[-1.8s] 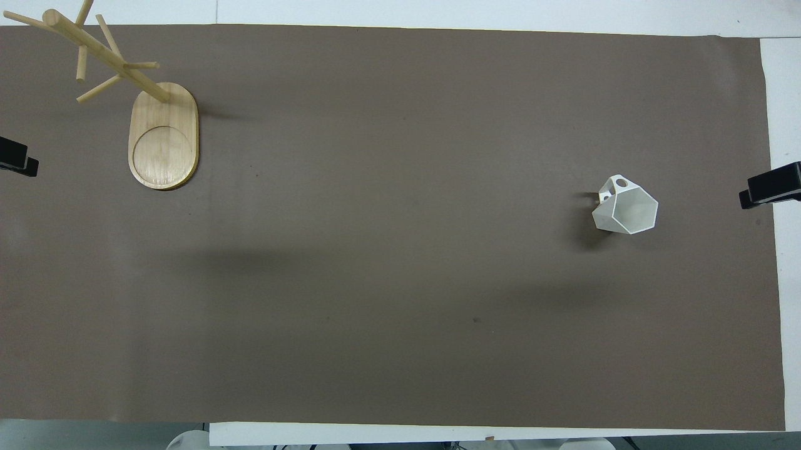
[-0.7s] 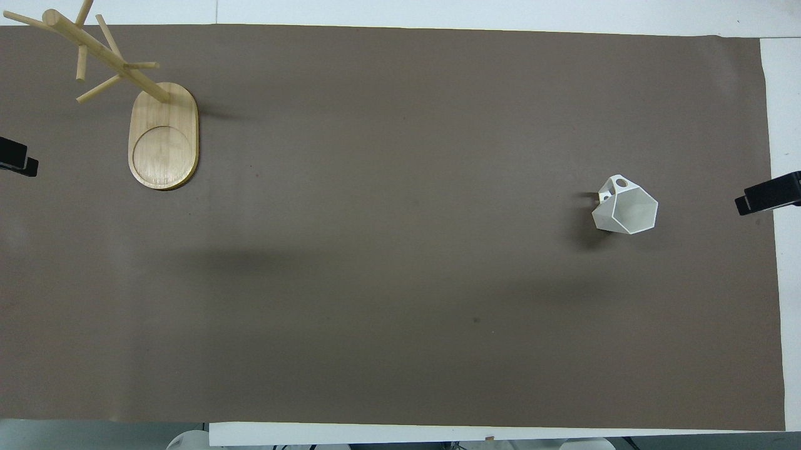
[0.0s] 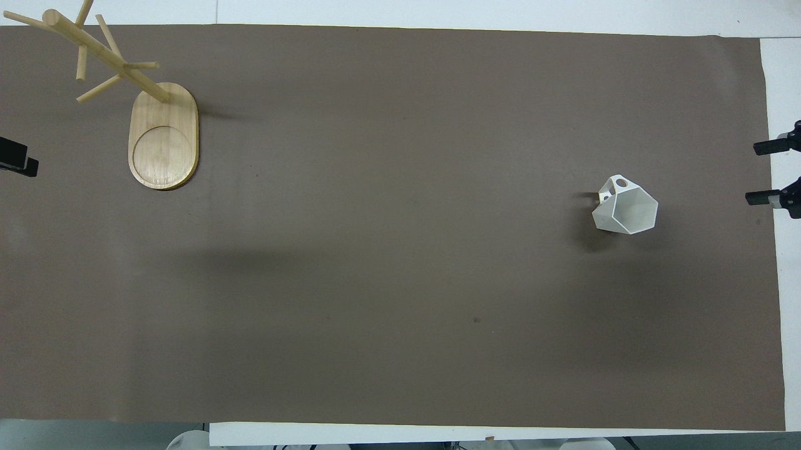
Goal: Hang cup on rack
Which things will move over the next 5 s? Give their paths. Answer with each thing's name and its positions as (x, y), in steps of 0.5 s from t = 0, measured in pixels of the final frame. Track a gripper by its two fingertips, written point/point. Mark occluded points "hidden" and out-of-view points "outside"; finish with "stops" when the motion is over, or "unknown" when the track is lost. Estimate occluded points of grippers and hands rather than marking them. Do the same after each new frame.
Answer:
white hexagonal cup: (625, 206) (625, 206) (625, 206) (625, 206) (625, 206) (625, 206) (625, 207) (618, 205) (544, 160) (447, 135) (387, 136)
robot's left gripper: (32, 166)/outside (32, 166)/outside (32, 166)/outside (32, 166)/outside (32, 166)/outside (32, 166)/outside (32, 166)/outside (35, 165)/outside (118, 147)/(49, 154) (309, 181)/(246, 200) (375, 164)/(321, 185)
robot's right gripper: (756, 151)/(748, 196) (706, 174)/(713, 221) (654, 181)/(661, 225) (637, 183)/(645, 228) (623, 193)/(631, 237) (610, 189)/(618, 233) (602, 195)/(610, 237) (597, 199)/(604, 234) (540, 146)/(545, 183) (422, 127)/(419, 165) (377, 125)/(372, 165)

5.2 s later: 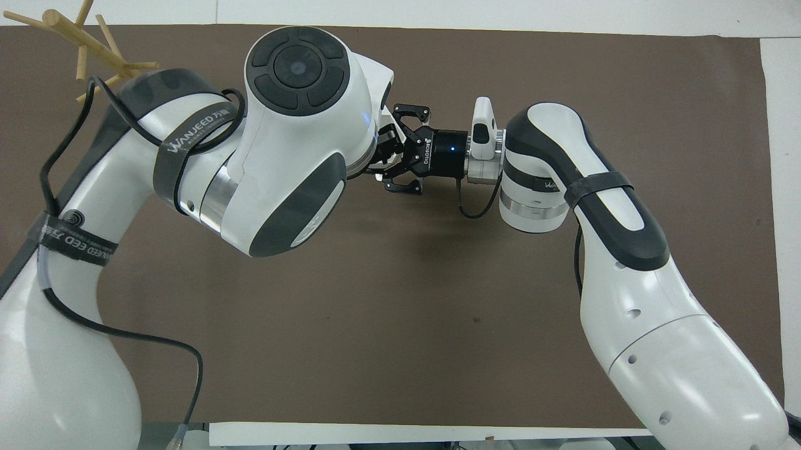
white hexagonal cup: (374, 138) (375, 134) (380, 129) (379, 127) (375, 122) (342, 90) (287, 81) (239, 78) (207, 74) (186, 79) (174, 86)
robot's left gripper: (379, 156)/(325, 177) (372, 151)/(339, 165) (360, 141)/(358, 142) (361, 140)/(359, 141) (362, 138)/(360, 139) (340, 111)/(338, 112) (264, 106)/(263, 108) (229, 106)/(228, 108) (199, 101)/(199, 103) (180, 106)/(180, 108) (165, 111)/(165, 113)
robot's right gripper: (368, 127)/(364, 167) (368, 124)/(363, 164) (374, 118)/(368, 158) (377, 116)/(370, 159) (402, 113)/(394, 162) (505, 124)/(505, 173) (615, 139)/(620, 188) (721, 151)/(703, 200) (790, 192)/(732, 213) outside/(743, 215) outside/(742, 215)

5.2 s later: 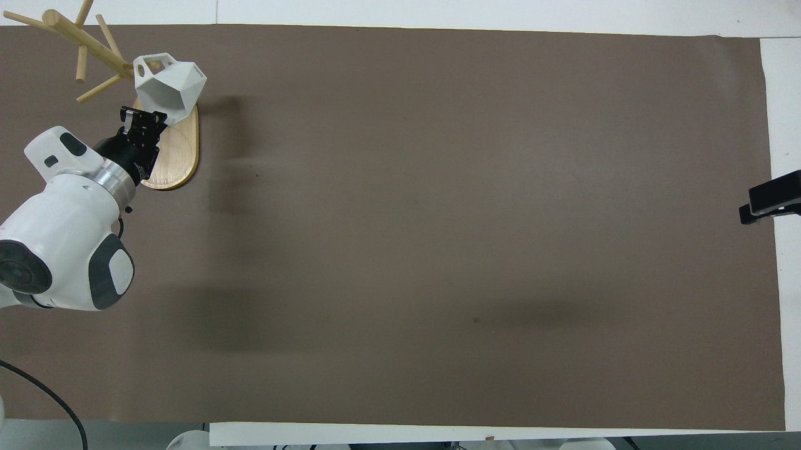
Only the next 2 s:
robot's left gripper: (161, 113)/(161, 118) (146, 94)/(146, 140) (103, 90)/(93, 146) (59, 101)/(19, 156) (38, 149)/outside

